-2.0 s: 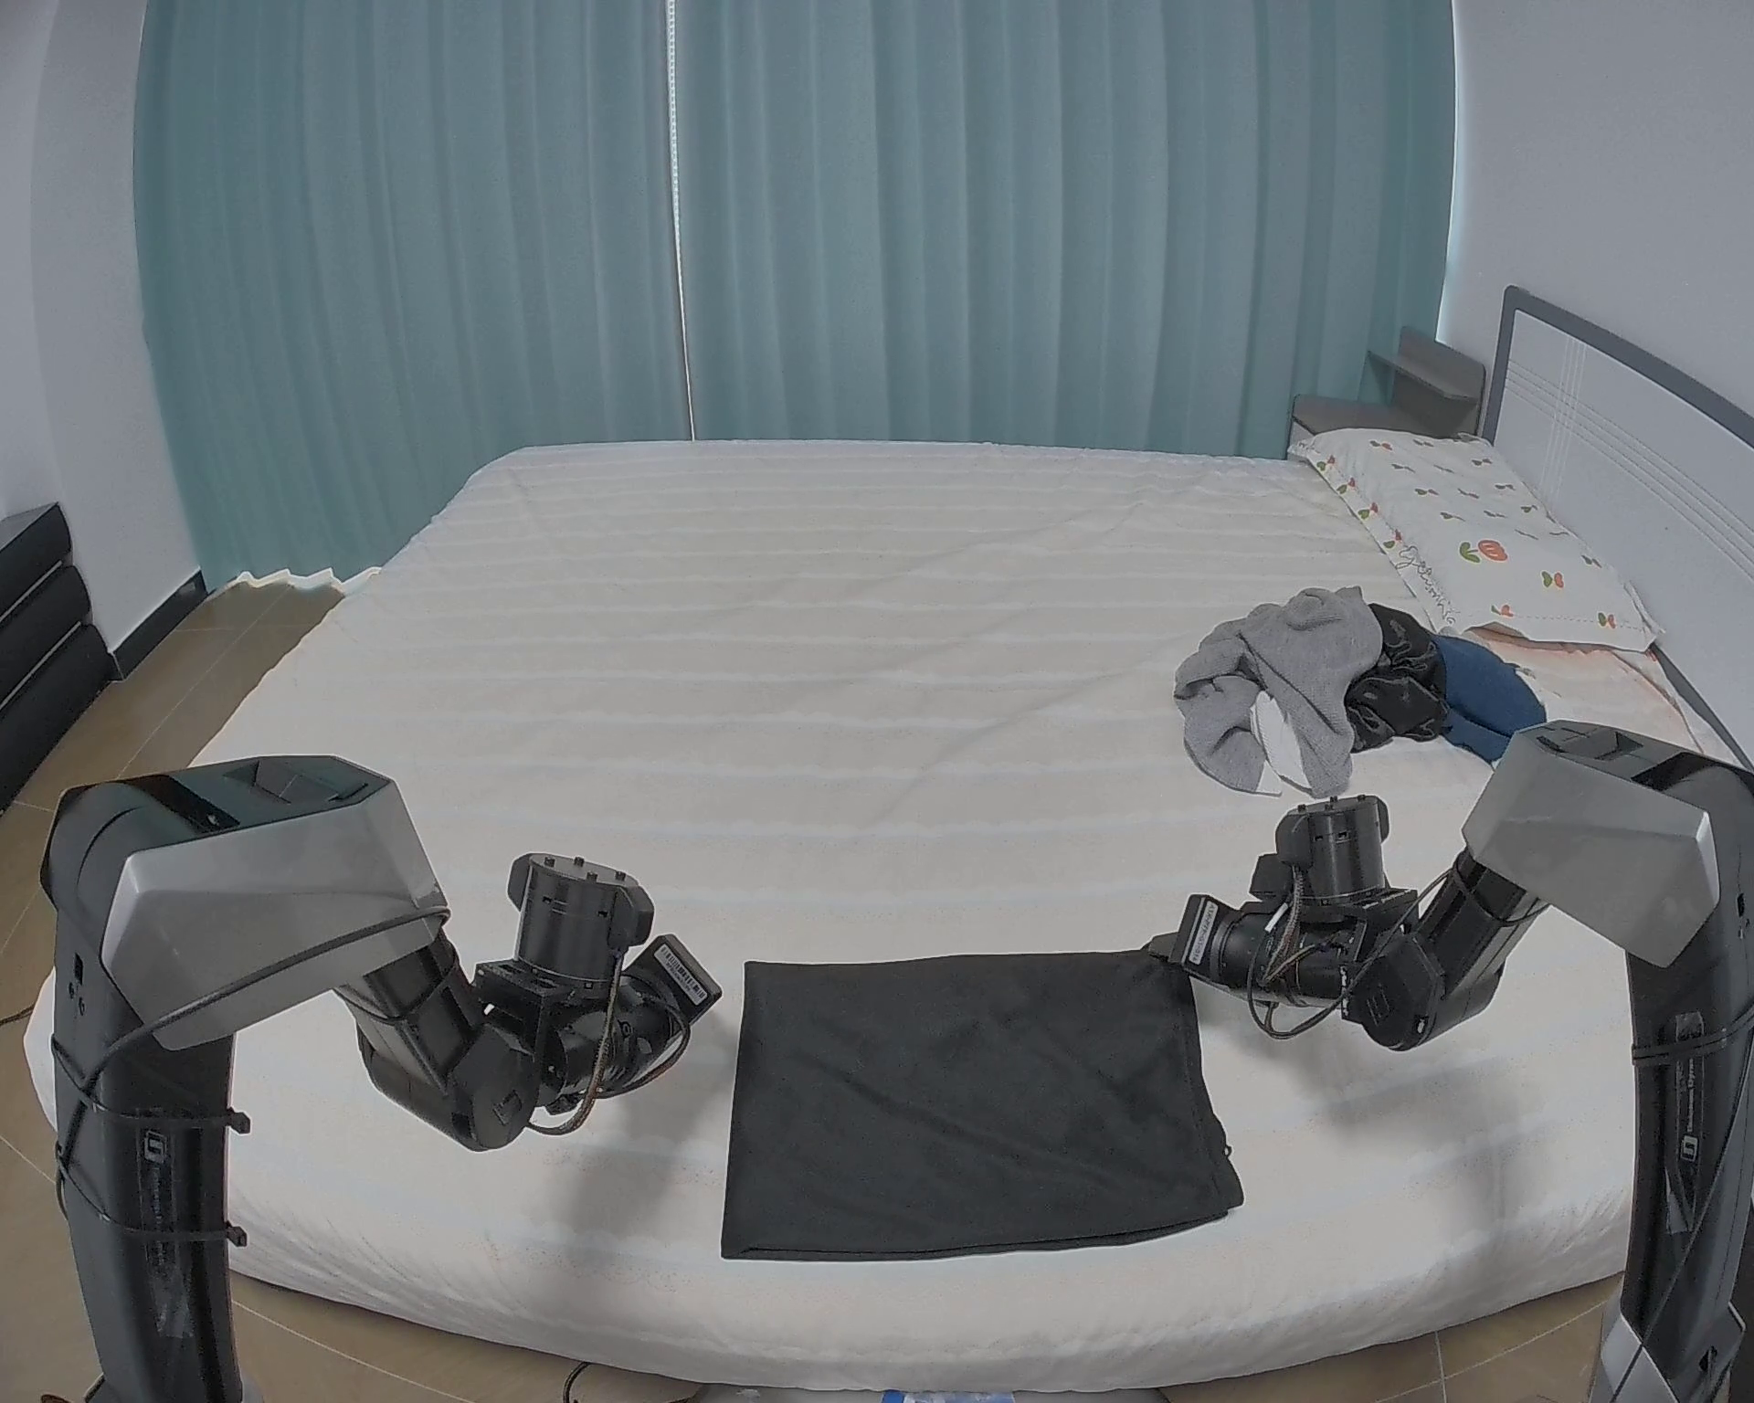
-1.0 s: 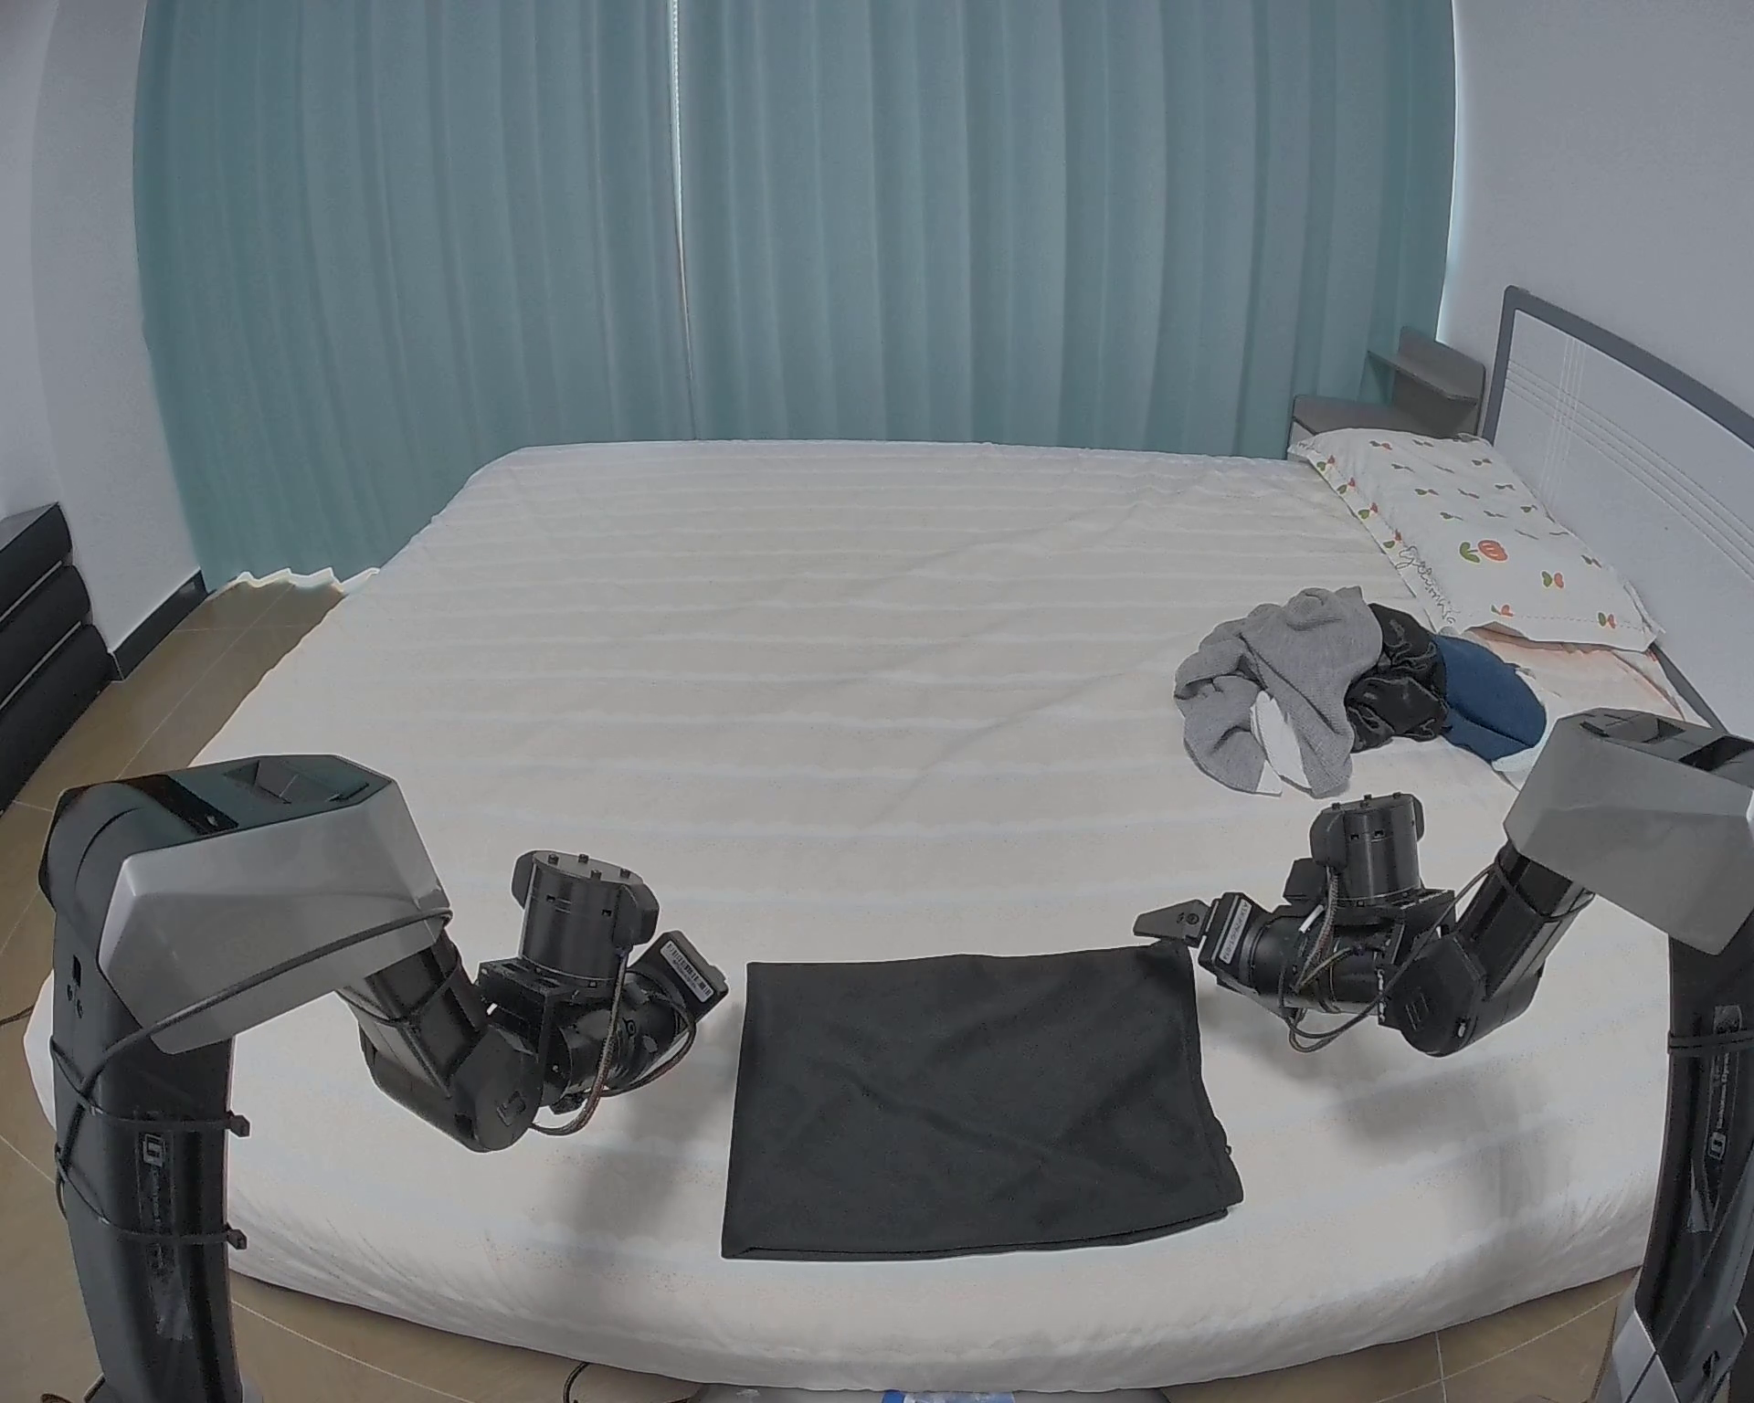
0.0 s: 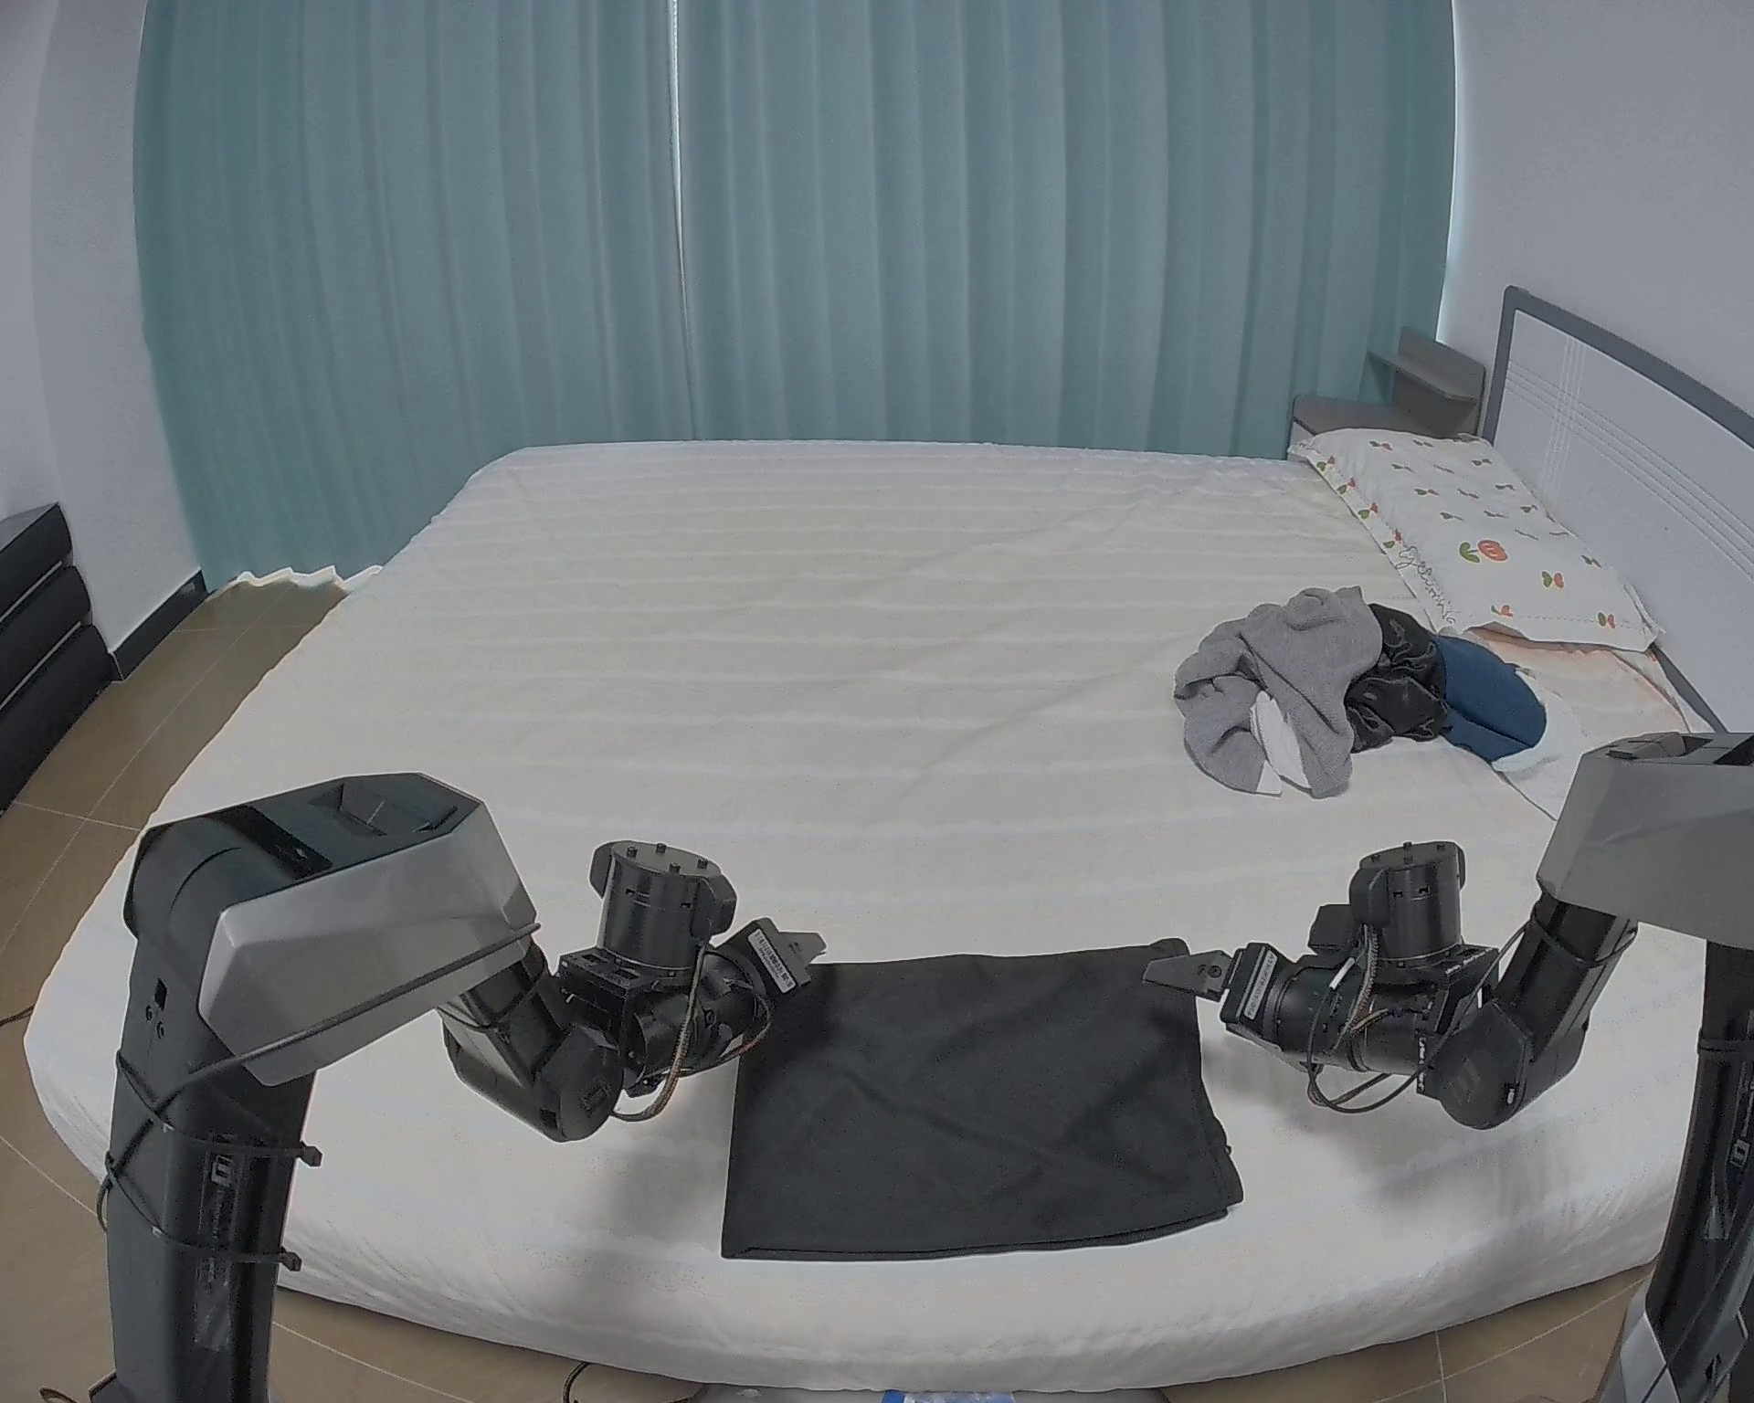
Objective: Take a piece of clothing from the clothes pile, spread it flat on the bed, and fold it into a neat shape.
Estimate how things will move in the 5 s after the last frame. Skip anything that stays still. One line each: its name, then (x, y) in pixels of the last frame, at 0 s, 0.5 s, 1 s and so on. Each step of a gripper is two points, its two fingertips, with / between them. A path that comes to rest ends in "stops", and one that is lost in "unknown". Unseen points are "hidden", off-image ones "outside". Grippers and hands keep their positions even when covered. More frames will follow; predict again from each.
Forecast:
black folded garment: (976, 1104) (974, 1103) (973, 1102) (973, 1099) (973, 1099) (973, 1099) (974, 1099) (977, 1101) (978, 1102) (977, 1087) (976, 1069)
robot's left gripper: (756, 982)/(802, 950) (756, 967)/(762, 963) (749, 968)/(754, 964) (740, 973)/(757, 960) (681, 993)/(764, 914) (657, 1008)/(735, 923) (653, 1005)/(730, 919) (650, 1003)/(727, 917) (651, 1003)/(729, 917) (658, 1013)/(738, 928) (702, 1037)/(796, 974)
robot's right gripper: (1152, 954)/(1230, 1005) (1124, 910)/(1203, 963) (1154, 922)/(1159, 925) (1150, 917)/(1165, 927) (1150, 958)/(1231, 1010) (1177, 1096)/(1261, 1134) (1226, 1168)/(1231, 1169) (1246, 1180)/(1251, 1181) (1202, 1136)/(1289, 1162) (1229, 1086)/(1308, 1127) (1235, 1053)/(1310, 1100)

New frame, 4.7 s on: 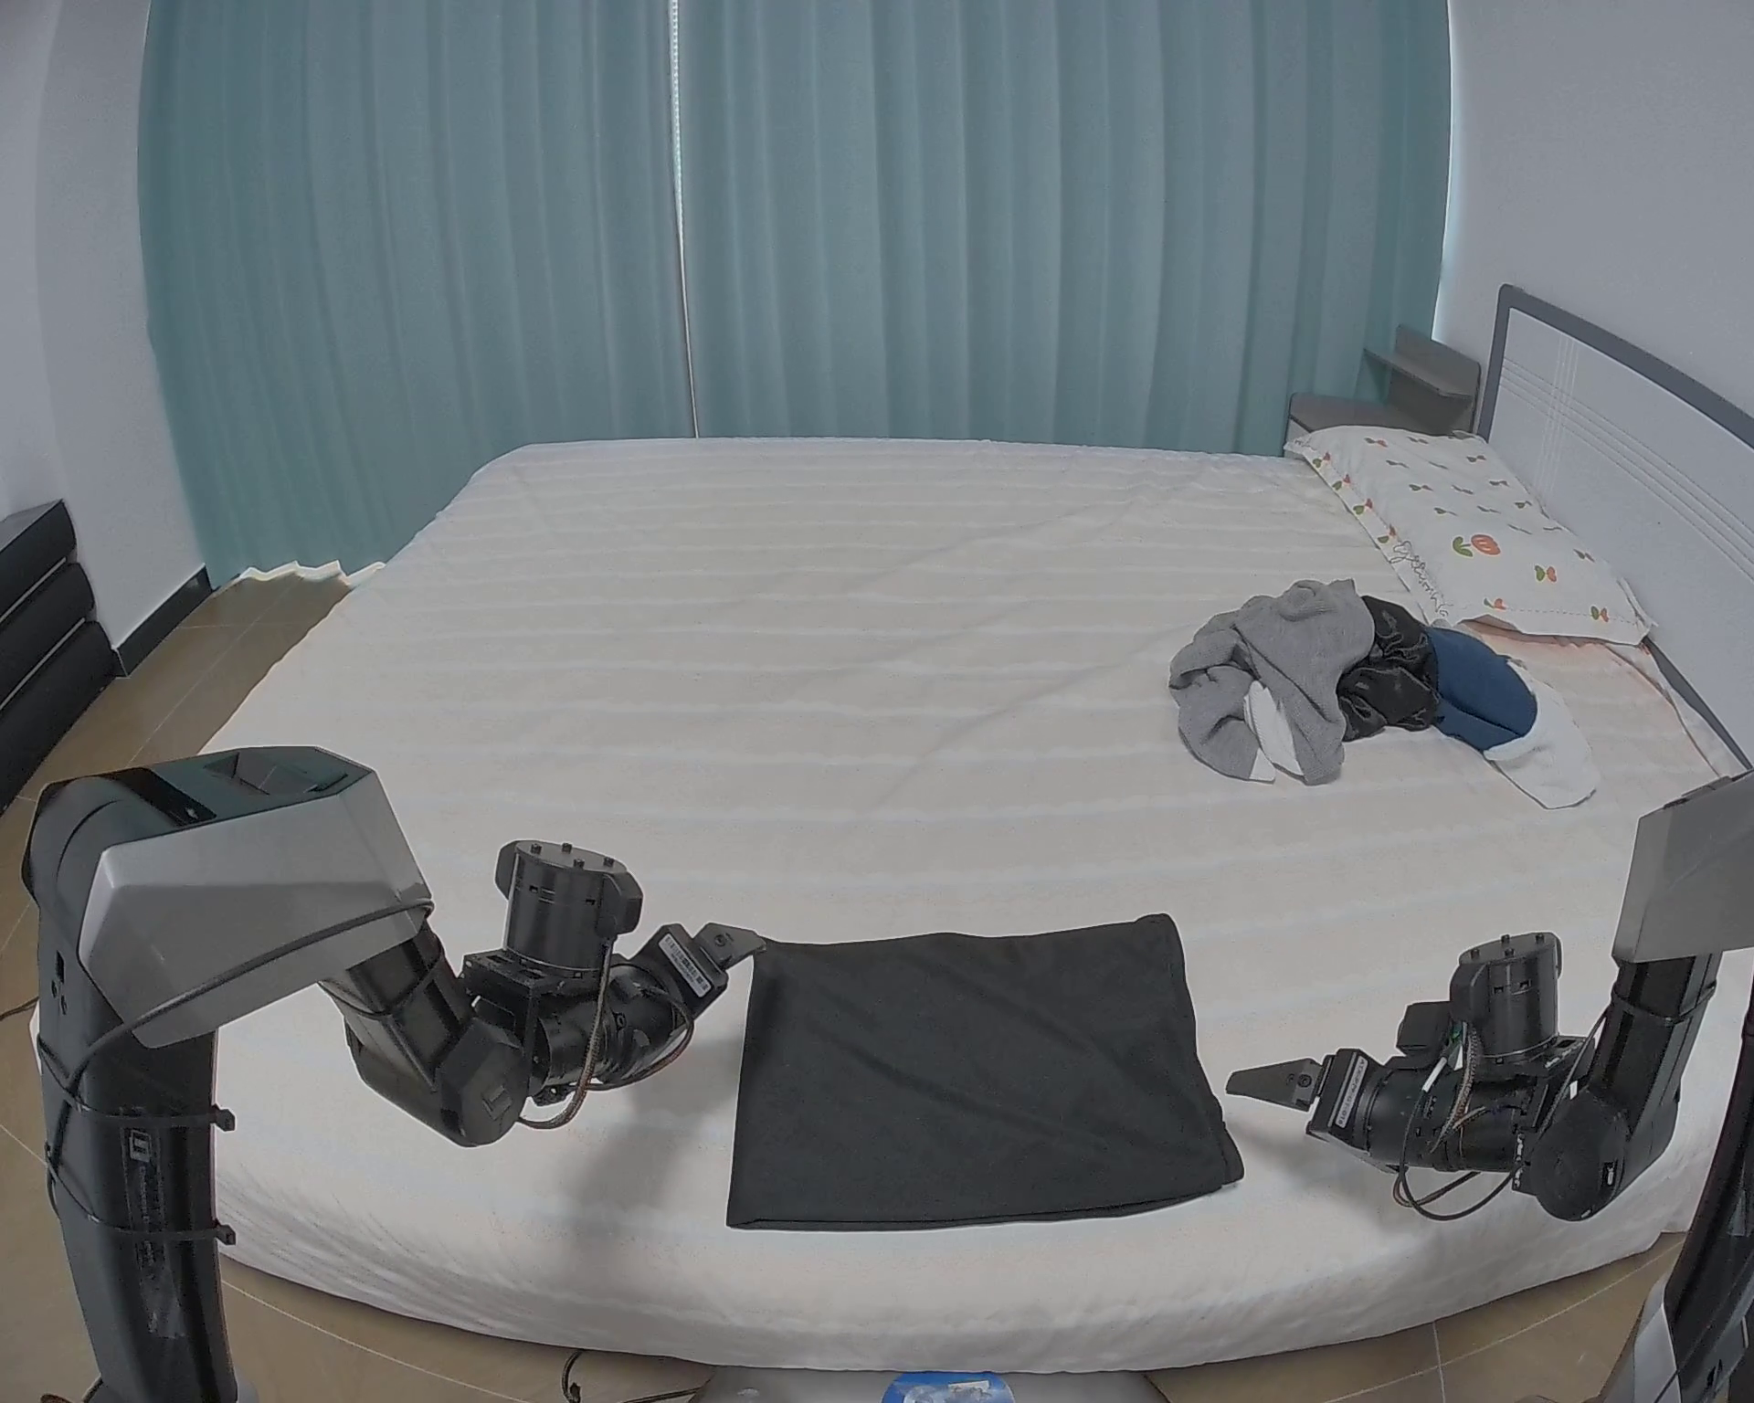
black folded garment: (976, 1077) (976, 1063) (972, 1058) (966, 1058) (962, 1058) (956, 1059) (949, 1060) (932, 1061) (925, 1061) (928, 1065) (936, 1071)
robot's left gripper: (672, 1028)/(757, 948) (714, 1043)/(815, 995) (756, 1047)/(846, 1009) (777, 1045)/(784, 1042) (767, 1033)/(774, 1031) (760, 1030)/(767, 1027) (736, 1015)/(743, 1011) (713, 1006)/(720, 1002) (706, 1006)/(713, 1002) (711, 1016)/(717, 1012) (709, 1061)/(793, 1009)
robot's right gripper: (1237, 1066)/(1313, 1112) (1233, 1045)/(1305, 1098) (1228, 1040)/(1299, 1094) (1232, 1037)/(1303, 1092) stops

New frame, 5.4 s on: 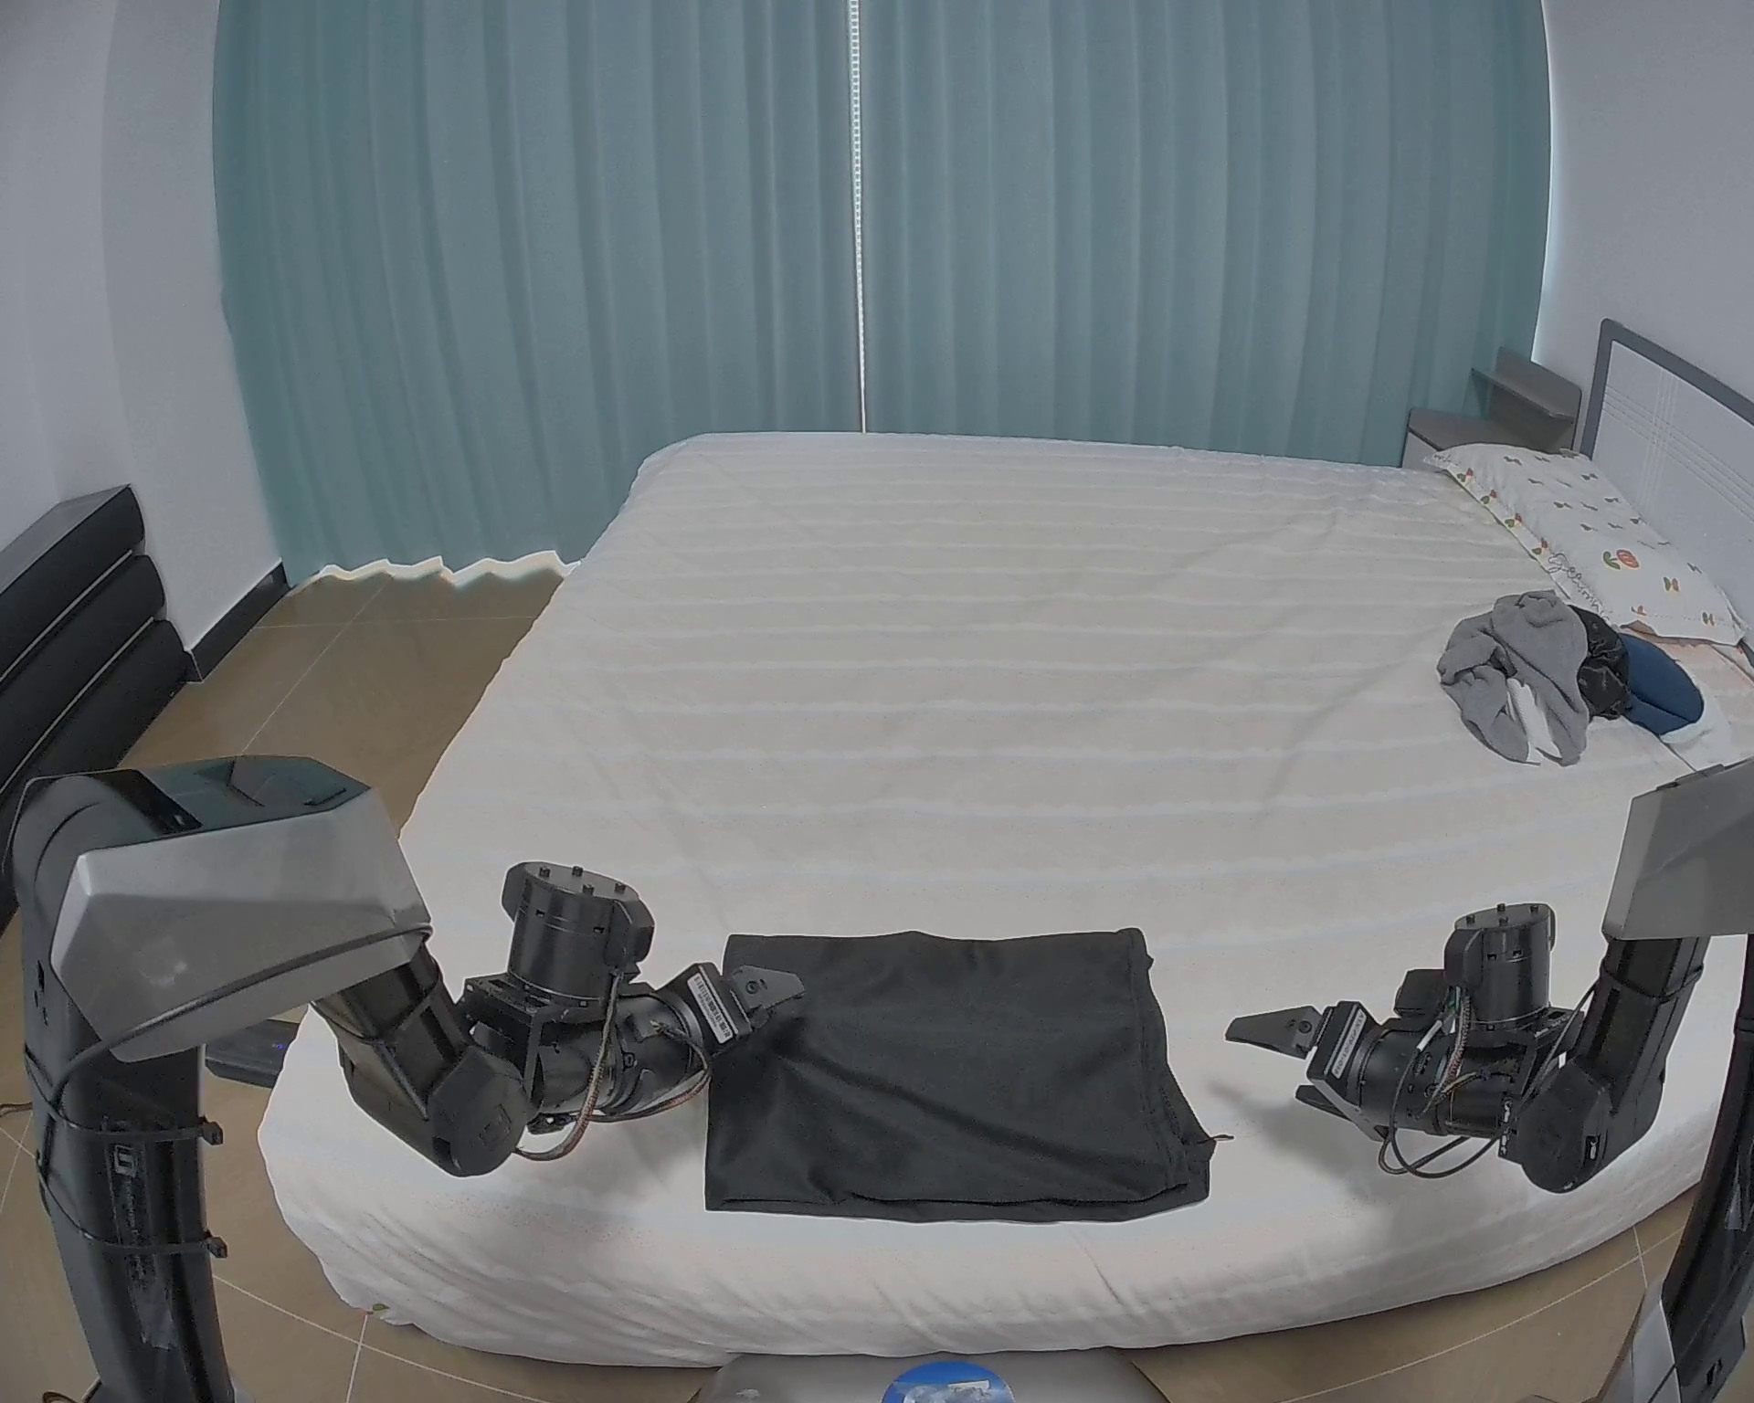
robot's left gripper: (694, 1048)/(790, 982) (575, 930)/(687, 862) (360, 843)/(484, 773) (92, 874)/(206, 840) outside/(30, 983) outside outside/(69, 1124) (28, 1139)/(143, 1183) (81, 1158)/(204, 1232) stops
robot's right gripper: (1236, 1014)/(1303, 1076) (1285, 945)/(1357, 1001) (1451, 851)/(1530, 863) (1557, 1006)/(1637, 957) (1636, 1186)/(1724, 1089) (1715, 1163)/outside (1731, 1164)/outside (1737, 1115)/outside (1651, 1180)/(1745, 1096) (1650, 1176)/(1748, 1102) (1639, 1188)/(1735, 1117)

